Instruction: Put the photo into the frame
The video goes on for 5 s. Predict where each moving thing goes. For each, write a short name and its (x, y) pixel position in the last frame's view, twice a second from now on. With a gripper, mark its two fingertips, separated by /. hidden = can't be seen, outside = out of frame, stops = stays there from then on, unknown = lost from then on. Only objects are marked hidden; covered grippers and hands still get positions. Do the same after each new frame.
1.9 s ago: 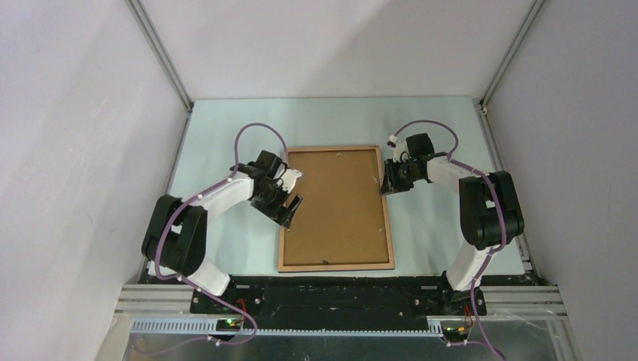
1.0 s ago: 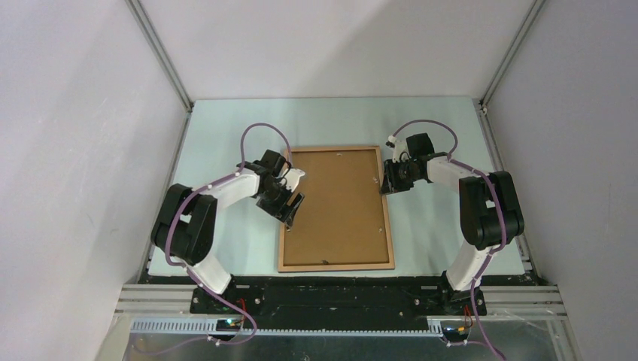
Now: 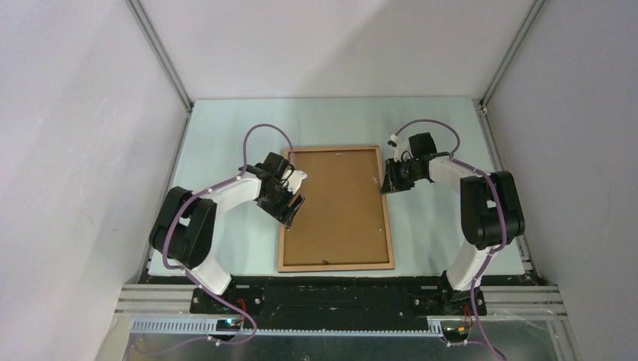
robot's left gripper: (275, 214)/(290, 225) (273, 214)/(288, 227) (272, 217)/(286, 230) (273, 214)/(288, 227) (276, 208)/(291, 222) (273, 215)/(288, 228) (274, 214)/(288, 228) (274, 213)/(288, 228) (272, 214)/(286, 230) (273, 205)/(289, 221) (271, 194)/(289, 205)

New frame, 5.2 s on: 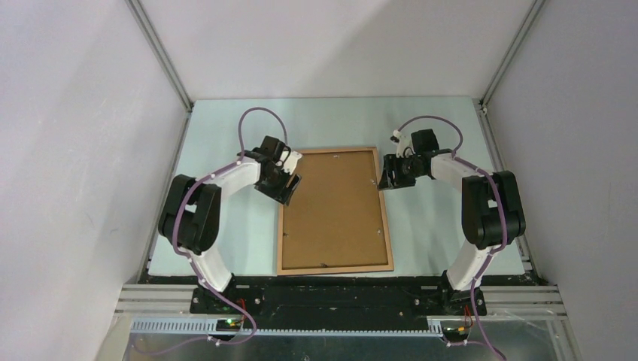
robot's right gripper: (378, 188)/(389, 187) (374, 180)/(385, 178) (372, 182)/(384, 179) (372, 181)/(382, 179) (373, 181)/(381, 179) (375, 180)/(380, 179) (375, 180)/(381, 179) (373, 192)/(386, 188) (379, 218)/(392, 211) (377, 228)/(390, 220) (377, 231)/(388, 223)

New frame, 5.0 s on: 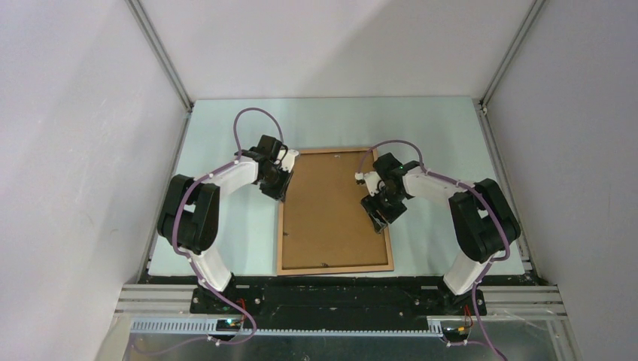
robot's right gripper: (377, 231)/(388, 223) (378, 230)/(388, 223) (379, 229)/(388, 223) (380, 229)/(388, 223) (381, 229)/(388, 223) (381, 230)/(388, 223) (381, 230)/(389, 223) (385, 214)/(397, 208) (381, 216)/(392, 211) (379, 224)/(389, 218) (381, 225)/(390, 219)

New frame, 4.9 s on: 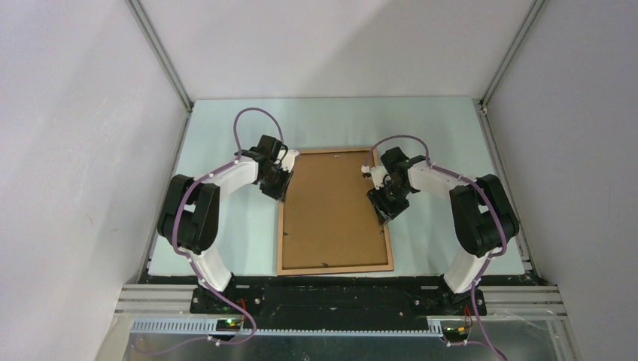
wooden picture frame: (333, 209) (333, 209) (333, 209) (333, 209) (333, 209) (333, 209) (333, 209) (333, 209) (338, 206) (344, 200) (344, 199)
robot's left gripper: (280, 199)/(284, 201) (280, 199)/(284, 201) (280, 199)/(284, 201) (280, 199)/(284, 201) (280, 199)/(284, 201) (281, 199)/(284, 200) (281, 199)/(284, 200) (280, 199)/(284, 200) (272, 195)/(288, 202) (275, 168)/(297, 178) (287, 157)/(308, 164)
robot's right gripper: (381, 224)/(390, 218) (381, 227)/(390, 220) (381, 229)/(389, 221) (381, 229)/(389, 221) (381, 229)/(389, 220) (384, 223)/(394, 216) (379, 207)/(391, 203) (382, 206)/(385, 205) (385, 198)/(388, 197) (384, 177)/(386, 175) (374, 172)/(375, 170)

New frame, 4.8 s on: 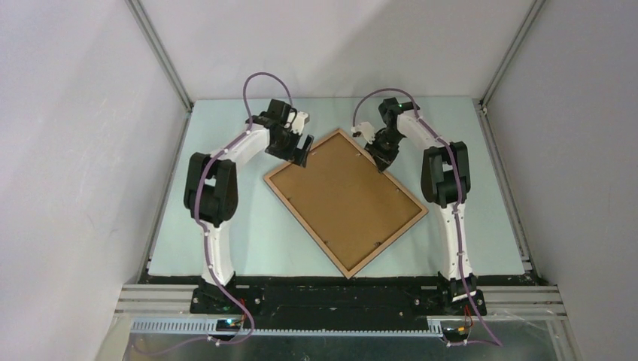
wooden picture frame: (345, 198) (342, 201) (338, 203) (335, 204) (337, 206) (338, 210) stops
robot's left gripper: (283, 158)/(304, 166) (289, 159)/(309, 165) (288, 161)/(303, 166) (288, 164)/(301, 168) (279, 181)/(293, 185) (275, 193)/(289, 196) (275, 185)/(288, 189) (272, 190)/(285, 194) (273, 191)/(283, 194) stops
robot's right gripper: (381, 171)/(382, 169) (367, 172)/(367, 169) (366, 172)/(367, 169) (366, 172)/(366, 169) (356, 168)/(357, 166) (350, 167)/(351, 165) stops

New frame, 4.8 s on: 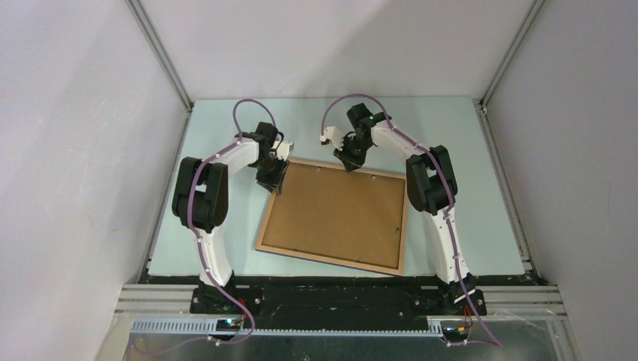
robot's left gripper: (274, 192)/(280, 193) (274, 192)/(279, 193) (268, 188)/(280, 191) (255, 175)/(278, 181) (251, 185)/(275, 191) (256, 183)/(279, 189) (257, 186)/(280, 192) stops
robot's right gripper: (348, 171)/(348, 169) (348, 171)/(348, 169) (348, 171)/(348, 169) (350, 177)/(355, 164) (366, 169)/(379, 154) (402, 194)/(421, 189) (403, 200)/(415, 198) (401, 203)/(408, 202) (399, 194)/(403, 193) (389, 178)/(404, 175) (397, 198)/(413, 194)

